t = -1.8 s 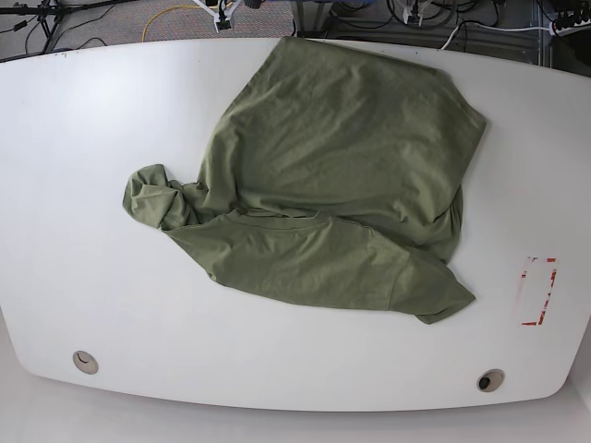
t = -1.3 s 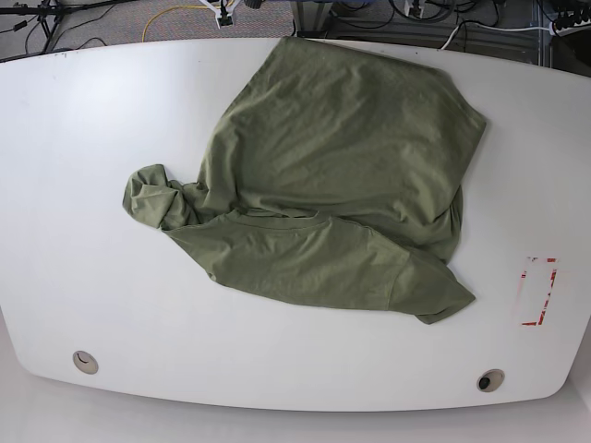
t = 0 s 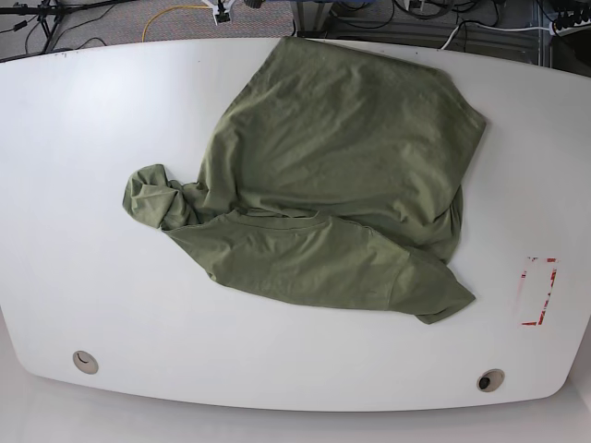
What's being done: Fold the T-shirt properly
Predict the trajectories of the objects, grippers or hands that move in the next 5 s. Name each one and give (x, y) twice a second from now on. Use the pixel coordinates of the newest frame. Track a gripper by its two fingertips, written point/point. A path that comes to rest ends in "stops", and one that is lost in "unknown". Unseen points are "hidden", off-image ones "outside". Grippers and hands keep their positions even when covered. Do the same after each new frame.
robot's left gripper: outside outside outside outside outside outside outside outside (520, 18)/(486, 15) (556, 44)/(522, 43) (580, 67)/(546, 69)
robot's right gripper: outside outside outside outside outside outside outside outside outside (207, 4)/(182, 7) (205, 34)/(181, 37)

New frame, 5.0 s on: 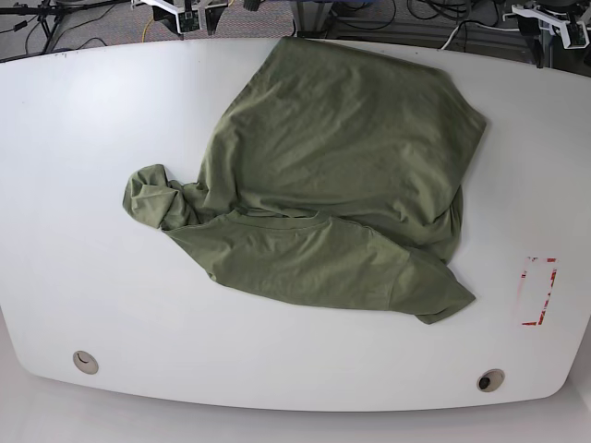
robot's left gripper: (580, 67)/(546, 69) (572, 67)/(538, 69) (575, 78)/(542, 81) (579, 85)/(544, 89) (579, 90)/(545, 94) (576, 90)/(542, 92) (578, 91)/(543, 95) (579, 93)/(544, 97) stops
robot's right gripper: (205, 34)/(181, 37) (200, 54)/(175, 58) (211, 108)/(185, 112) (227, 137)/(201, 141) (241, 156)/(214, 160) (271, 166)/(245, 173) (295, 194)/(269, 202) (285, 234)/(258, 242) (244, 256)/(217, 260) (268, 242)/(241, 248) (256, 239)/(230, 243)

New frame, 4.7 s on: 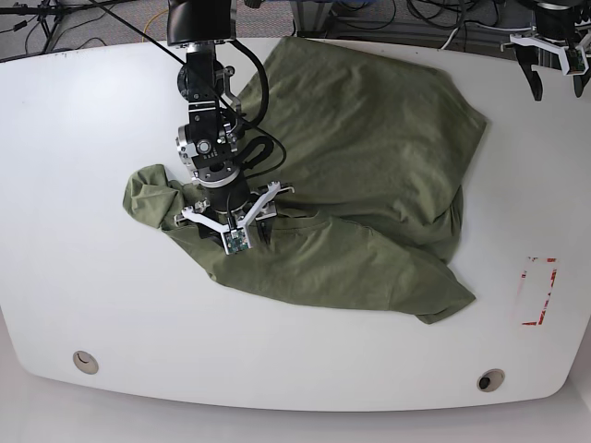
robot's left gripper: (579, 97)/(544, 100) (580, 99)/(545, 102) (579, 101)/(544, 105) (568, 100)/(534, 103) (561, 109)/(527, 112) (563, 146)/(530, 152) (567, 130)/(534, 135) (575, 116)/(544, 122) (579, 113)/(548, 119) (569, 117)/(537, 123) (556, 119)/(524, 123)
robot's right gripper: (264, 244)/(237, 250) (238, 229)/(213, 232) (203, 228)/(190, 228) (186, 236)/(166, 235) (211, 211)/(181, 214) (218, 196)/(187, 200) (219, 177)/(186, 182) (188, 189)/(154, 191) (196, 201)/(161, 204) (199, 209)/(165, 212) (190, 263)/(153, 265)

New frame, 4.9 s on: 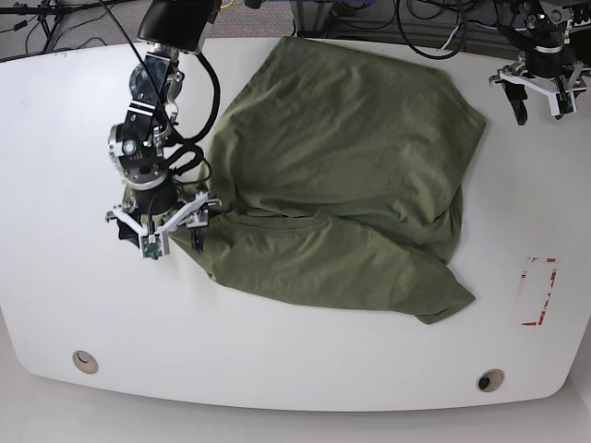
robot's left gripper: (558, 120)/(526, 125) (564, 120)/(532, 124) (564, 121)/(531, 125) (563, 122)/(530, 127) (564, 121)/(532, 125) (564, 122)/(532, 127) (562, 128)/(530, 133) (554, 148)/(520, 154) (545, 143)/(511, 149) (540, 146)/(507, 153) (502, 163)/(466, 165)
robot's right gripper: (194, 249)/(158, 252) (185, 247)/(150, 249) (195, 232)/(162, 234) (201, 224)/(169, 226) (193, 224)/(175, 224) (186, 223)/(182, 223) (184, 216)/(181, 216) (188, 216)/(184, 217) (185, 211)/(181, 211) (184, 205)/(181, 205) (197, 203)/(193, 204)

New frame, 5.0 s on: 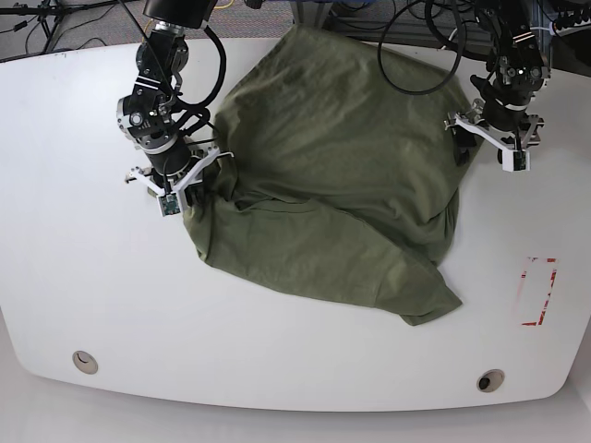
robot's left gripper: (502, 163)/(466, 165) (483, 168)/(445, 165) (473, 163)/(435, 159) (488, 204)/(449, 202) (481, 205)/(442, 202) (488, 195)/(458, 193) (488, 186)/(475, 185) (495, 188)/(461, 185) (495, 187)/(458, 183) (492, 173)/(460, 170) (495, 165)/(462, 161)
robot's right gripper: (197, 203)/(193, 204) (197, 208)/(193, 209) (202, 207)/(198, 208) (227, 212)/(192, 216) (258, 214)/(211, 225) (255, 215)/(208, 224) (310, 231)/(267, 253) (277, 223)/(230, 239) (263, 233)/(216, 250) (256, 260)/(212, 277) (259, 276)/(219, 289)

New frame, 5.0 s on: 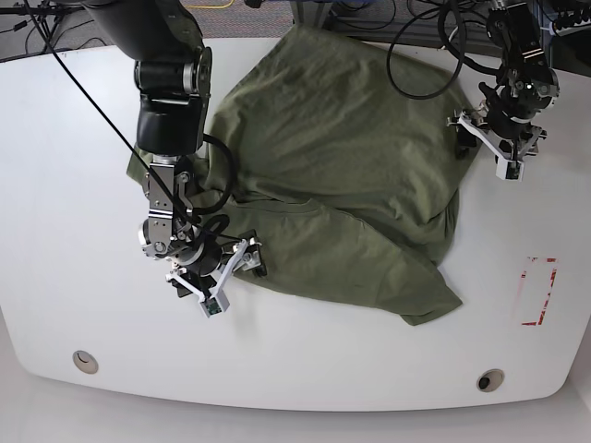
robot's left gripper: (495, 165)/(462, 161) (478, 169)/(444, 163) (459, 154)/(427, 147) (470, 152)/(437, 146) (470, 157)/(438, 150) (471, 159)/(438, 152) (486, 165)/(453, 161) (501, 171)/(468, 168) (525, 186)/(492, 187) (510, 195)/(479, 197) (496, 189)/(465, 189)
robot's right gripper: (259, 276)/(219, 289) (234, 272)/(195, 279) (225, 269)/(186, 277) (272, 255)/(246, 264) (264, 255)/(237, 262) (246, 257)/(244, 257) stops

